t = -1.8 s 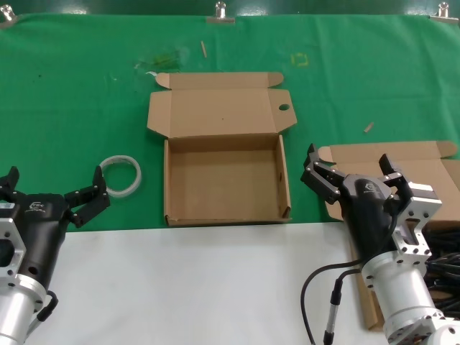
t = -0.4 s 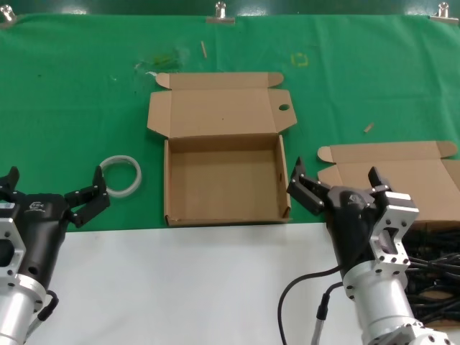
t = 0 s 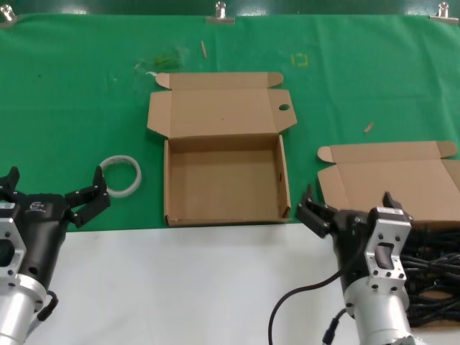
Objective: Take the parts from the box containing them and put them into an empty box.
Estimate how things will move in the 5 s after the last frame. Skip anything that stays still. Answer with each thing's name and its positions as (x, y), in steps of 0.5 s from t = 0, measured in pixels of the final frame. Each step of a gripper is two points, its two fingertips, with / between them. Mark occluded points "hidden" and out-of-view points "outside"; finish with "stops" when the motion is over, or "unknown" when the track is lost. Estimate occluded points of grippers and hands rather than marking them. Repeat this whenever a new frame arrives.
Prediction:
robot's right gripper: (312, 187)/(386, 196) (352, 238)/(430, 237) (370, 264)/(445, 251) (372, 268)/(444, 246) (389, 281)/(459, 252) (407, 278)/outside (398, 276)/outside (392, 276)/(457, 244) (395, 269)/(449, 241) (397, 263)/(436, 242) (410, 255)/(428, 245)

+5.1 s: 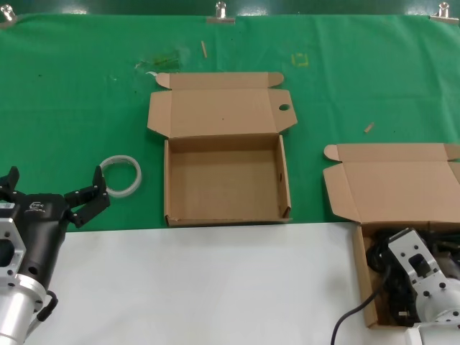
bundled black power cord: (421, 259) (422, 249) (377, 192) (297, 173) (253, 157) (250, 165) (266, 171) (271, 172) stops
robot's right gripper: (411, 253)/(428, 244) (409, 239)/(422, 231) (353, 185)/(366, 177) (271, 170)/(282, 161) (229, 157)/(238, 147) (219, 166)/(228, 157) (239, 169)/(248, 160) (237, 177)/(258, 154) (231, 186)/(265, 149) (229, 191)/(272, 145) (239, 175)/(296, 137)

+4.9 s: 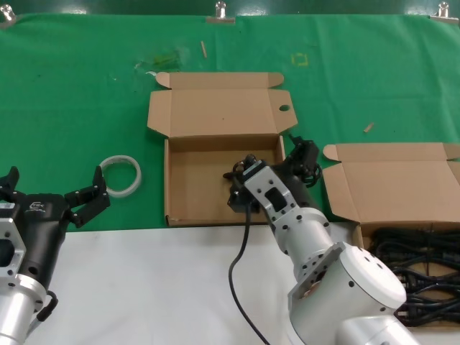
robot's right gripper: (236, 179)/(290, 138) (254, 161)/(318, 134) (276, 150)/(347, 134) (301, 146)/(373, 141) (325, 149)/(397, 153) (329, 151)/(400, 155) stops

